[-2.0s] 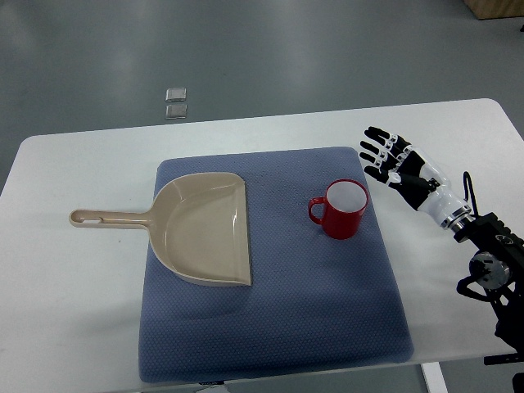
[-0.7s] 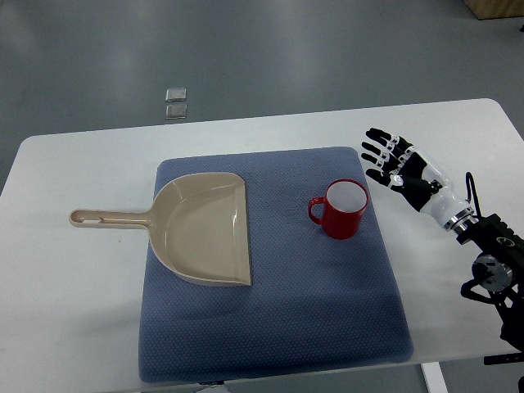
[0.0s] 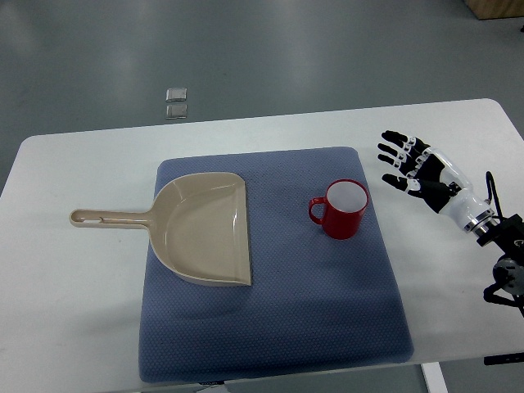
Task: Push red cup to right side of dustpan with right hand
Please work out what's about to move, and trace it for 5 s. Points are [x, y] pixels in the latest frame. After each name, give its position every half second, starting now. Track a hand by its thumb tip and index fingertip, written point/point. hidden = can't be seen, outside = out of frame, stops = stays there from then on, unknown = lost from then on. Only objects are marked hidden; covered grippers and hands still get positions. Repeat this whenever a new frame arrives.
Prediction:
black and white robot hand: [383, 177]/[382, 134] [376, 190]/[373, 146] [370, 202]/[365, 157] [364, 207]/[359, 162] [358, 215]/[353, 169] [356, 217]/[351, 171] [350, 222]/[345, 176] [342, 224]/[336, 178] [334, 226]/[328, 179] [327, 224]/[322, 179] [320, 223]/[315, 179]

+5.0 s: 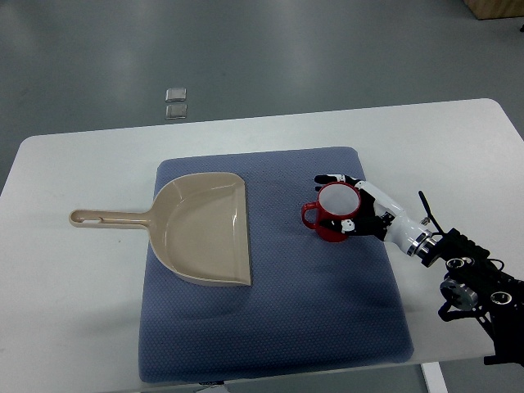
red cup: [334, 212] [326, 215] [318, 218] [306, 219] [289, 222] [279, 228] [275, 232] [269, 233] [263, 237] [260, 241] [261, 241]
black and white robot hand: [320, 223]/[315, 179] [312, 222]/[308, 180] [304, 222]/[301, 182] [292, 223]/[289, 183] [275, 225]/[273, 185] [264, 233]/[261, 192] [260, 237]/[256, 196] [255, 239]/[250, 197] [249, 244]/[243, 201] [245, 251]/[237, 205] [245, 255]/[238, 205]

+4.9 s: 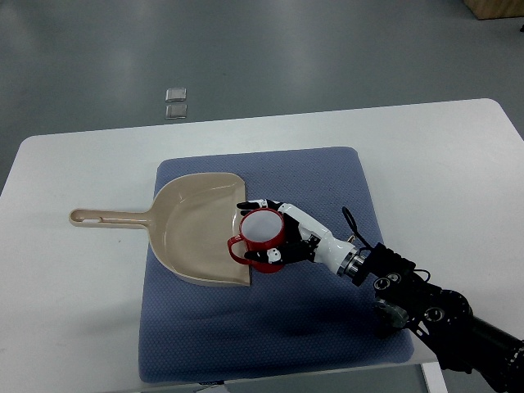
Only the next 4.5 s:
black and white robot hand: [245, 255]/[237, 205] [247, 255]/[239, 205] [248, 256]/[240, 204] [252, 256]/[242, 204] [260, 255]/[250, 203] [269, 254]/[258, 201] [283, 245]/[273, 194] [321, 207]/[319, 161] [364, 160]/[380, 122] [376, 151]/[399, 120]

